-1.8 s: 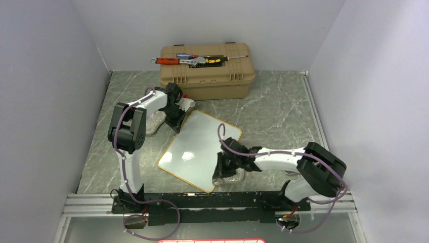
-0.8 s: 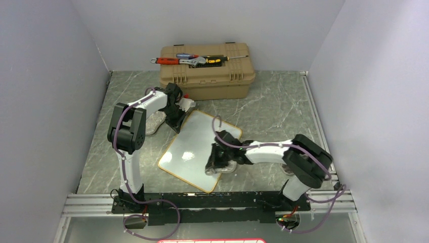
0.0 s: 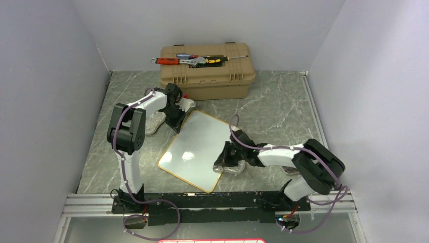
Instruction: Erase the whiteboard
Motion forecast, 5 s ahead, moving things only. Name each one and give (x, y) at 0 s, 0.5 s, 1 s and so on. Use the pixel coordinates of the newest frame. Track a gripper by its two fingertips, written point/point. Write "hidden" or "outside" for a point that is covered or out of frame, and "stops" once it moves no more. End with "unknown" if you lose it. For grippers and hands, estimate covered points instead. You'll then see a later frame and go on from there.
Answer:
silver-grey sponge: (229, 166) (229, 150) (223, 163) (197, 160) (211, 164) (213, 166) (207, 166) (201, 166) (182, 162) (212, 154) (208, 124)
robot's right gripper: (216, 165)/(216, 165) (213, 149)/(213, 149) (212, 161)/(212, 161) (196, 157)/(196, 157) (203, 159)/(204, 159) (173, 165)/(173, 165) (201, 171)/(201, 171) (183, 164)/(183, 164) (167, 164)/(167, 164) (203, 155)/(203, 155) (197, 120)/(197, 120)

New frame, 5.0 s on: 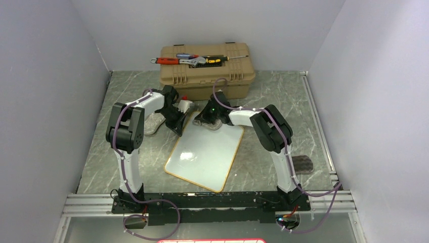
silver-grey sponge: (208, 121) (206, 121) (201, 131) (196, 141) (193, 152) (203, 138) (215, 125) (227, 130) (240, 132) (241, 130) (215, 120)
robot's right gripper: (196, 120)/(196, 120) (197, 117)/(197, 117) (182, 154)/(182, 154) (194, 136)/(195, 137) (176, 160)/(176, 160) (205, 126)/(205, 126) (194, 116)/(194, 116) (230, 127)/(230, 127) (226, 121)/(226, 121) (238, 123)/(238, 123) (206, 115)/(206, 115)

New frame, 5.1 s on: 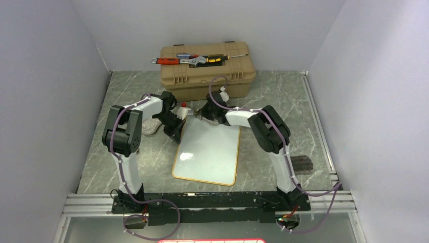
silver-grey sponge: (208, 117) (230, 122) (248, 126) (249, 126) (250, 126) (249, 127) (249, 128) (248, 126) (247, 126) (247, 127) (245, 137)
robot's left gripper: (180, 144)/(180, 144) (179, 149)/(179, 149) (178, 141)/(178, 141) (178, 137)/(179, 137) (180, 137)/(181, 138) (181, 139)/(181, 139) (188, 145)/(189, 146) (193, 163)/(192, 166) (194, 183)/(192, 186) stops
robot's right gripper: (199, 113)/(200, 114) (216, 126)/(217, 126) (244, 114)/(244, 114) (252, 117)/(252, 117) (239, 122)/(239, 122) (237, 126)/(237, 126) (237, 126)/(237, 126) (235, 125)/(235, 125) (235, 125)/(235, 126) (235, 126)/(235, 126) (229, 138)/(229, 138)

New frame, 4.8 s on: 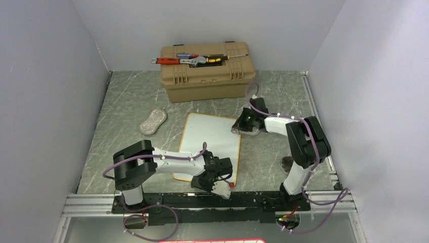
yellow-framed whiteboard: (208, 150) (209, 150) (216, 141) (216, 140) (216, 139) (217, 137) (218, 135) (218, 135) (218, 135) (218, 135) (216, 139)
silver-grey sponge: (245, 129) (243, 156) (252, 134) (254, 122) (256, 135) (260, 136) stops
robot's left gripper: (196, 183)/(195, 186) (196, 183)/(195, 185) (196, 180)/(196, 181) (196, 172)/(196, 173) (196, 172)/(196, 172) (196, 171)/(196, 172) (192, 147)/(193, 149) (178, 128)/(185, 144) (175, 122)/(185, 135) (180, 128)/(190, 136) (190, 132)/(190, 132)
robot's right gripper: (234, 129)/(234, 129) (230, 157)/(230, 157) (241, 128)/(241, 128) (242, 121)/(242, 121) (244, 140)/(244, 140) (245, 164)/(245, 164) (253, 133)/(253, 133) (247, 117)/(256, 127) (238, 130)/(251, 139) (236, 135)/(250, 143) (232, 135)/(246, 141)

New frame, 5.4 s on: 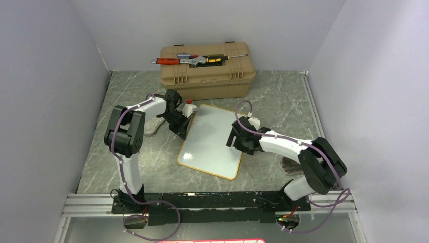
silver-grey sponge: (262, 136) (262, 136) (262, 136) (262, 136) (262, 136) (262, 135) (262, 134) (272, 142) (273, 143) (266, 140) (251, 131)
robot's left gripper: (186, 140)/(186, 140) (187, 146)/(187, 146) (184, 158)/(184, 158) (203, 157)/(203, 157) (200, 148)/(200, 148) (168, 143)/(168, 143) (169, 148)/(169, 148) stops
robot's right gripper: (228, 145)/(242, 150) (229, 147)/(244, 152) (229, 139)/(243, 145) (215, 134)/(227, 141) (229, 135)/(242, 142) (255, 122)/(266, 128) (265, 134)/(271, 139) (253, 133)/(261, 139) (276, 137)/(285, 146) (266, 141)/(276, 149) (243, 129)/(253, 134)

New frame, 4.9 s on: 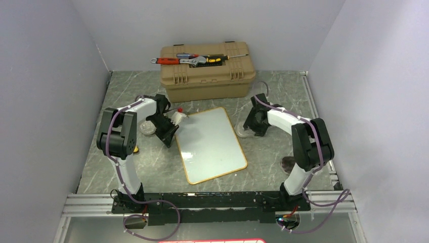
yellow-framed whiteboard: (210, 145) (210, 145) (210, 145) (206, 146) (202, 147) (209, 146) (209, 147) stops
robot's left gripper: (170, 146)/(170, 146) (168, 148)/(168, 148) (169, 150)/(169, 150) (172, 152)/(172, 152) (172, 155)/(172, 155) (178, 156)/(178, 156) (177, 156)/(177, 156) (177, 157)/(177, 157) stops
robot's right gripper: (246, 130)/(255, 134) (243, 128)/(255, 133) (234, 140)/(247, 145) (224, 141)/(237, 146) (222, 140)/(233, 147) (219, 135)/(230, 142) (228, 137)/(242, 142) (224, 139)/(237, 145) (218, 135)/(228, 143) (228, 138)/(242, 143) (222, 140)/(236, 143)

